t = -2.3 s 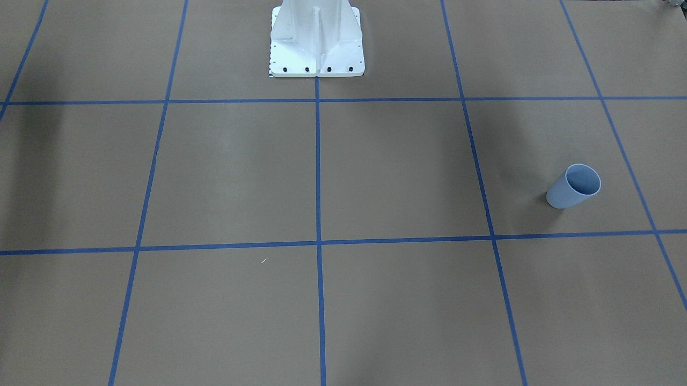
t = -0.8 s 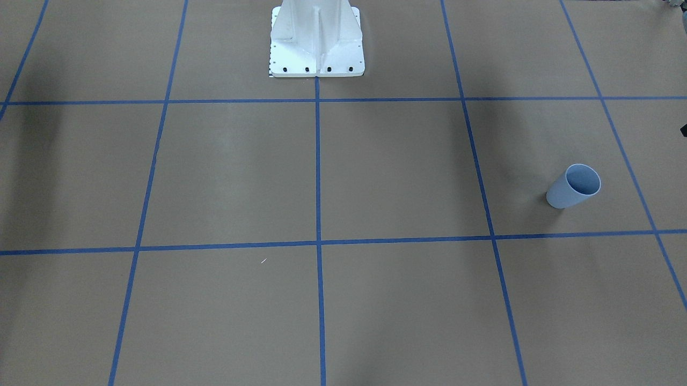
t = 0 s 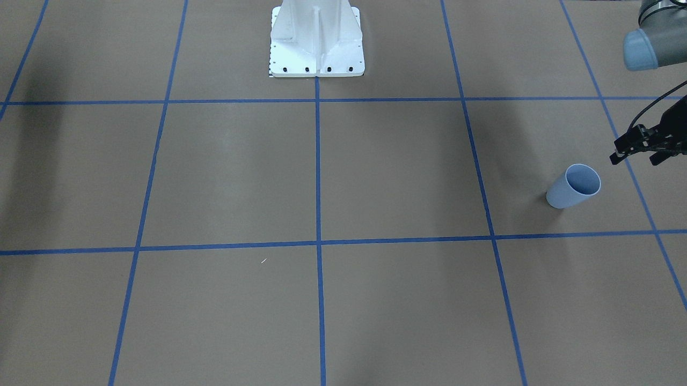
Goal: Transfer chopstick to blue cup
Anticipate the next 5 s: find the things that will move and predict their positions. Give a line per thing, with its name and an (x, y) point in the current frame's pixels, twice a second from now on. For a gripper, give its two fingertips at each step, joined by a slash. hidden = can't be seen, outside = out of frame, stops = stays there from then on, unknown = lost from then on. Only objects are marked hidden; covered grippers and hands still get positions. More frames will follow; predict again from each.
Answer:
blue cup: (573, 187) (573, 187) (573, 187) (552, 186) (507, 184) (462, 182) (403, 175) (337, 166) (315, 161) stops
robot's left gripper: (650, 163)/(612, 162) (621, 179)/(585, 181) (616, 183)/(581, 185) (607, 186)/(573, 186) (581, 187)/(573, 187) (523, 185)/(522, 185) (386, 166)/(384, 166) (337, 159)/(335, 160) (333, 155)/(331, 155) (334, 155)/(329, 155) (358, 147)/(324, 151)

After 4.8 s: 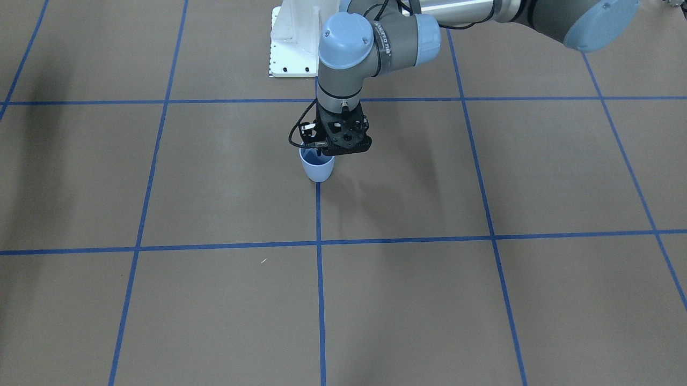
robot's left gripper: (340, 152)/(325, 154) (370, 145)/(332, 150) (375, 146)/(338, 151) (379, 147)/(342, 152) stops

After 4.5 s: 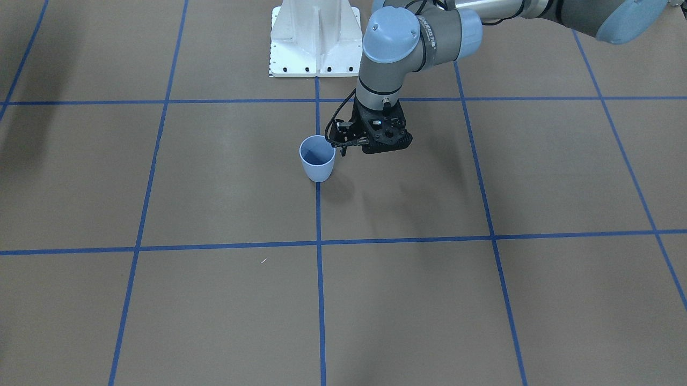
pink chopstick: hidden hidden hidden hidden hidden hidden (90, 151) (175, 138) (260, 126) (299, 126) (299, 137)
robot's left gripper: (382, 149)/(345, 154) (381, 148)/(344, 154) (381, 148)/(344, 154) (382, 150)/(345, 155) (386, 153)/(349, 157) (418, 154)/(380, 155) (482, 163)/(442, 163) (521, 163)/(481, 162) stops
robot's right gripper: outside outside outside outside outside outside (108, 113)/(105, 111) (254, 83)/(250, 82) (281, 81)/(277, 80) (291, 93)/(287, 92) (296, 101)/(276, 95)

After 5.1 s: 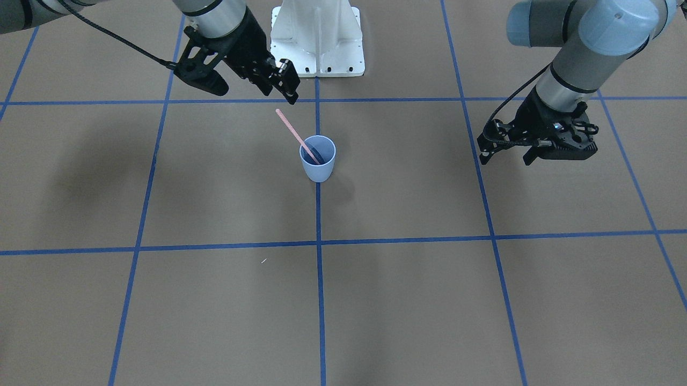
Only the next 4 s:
robot's left gripper: (523, 163)/(483, 162) (545, 164)/(504, 161) (613, 164)/(569, 157) (649, 158)/(605, 150) (663, 152)/(621, 144) (676, 138)/(634, 132) outside/(652, 132) outside/(658, 132) outside/(659, 134)
robot's right gripper: (292, 103)/(269, 95) (190, 118)/(157, 107) (41, 142)/outside outside outside outside outside outside outside

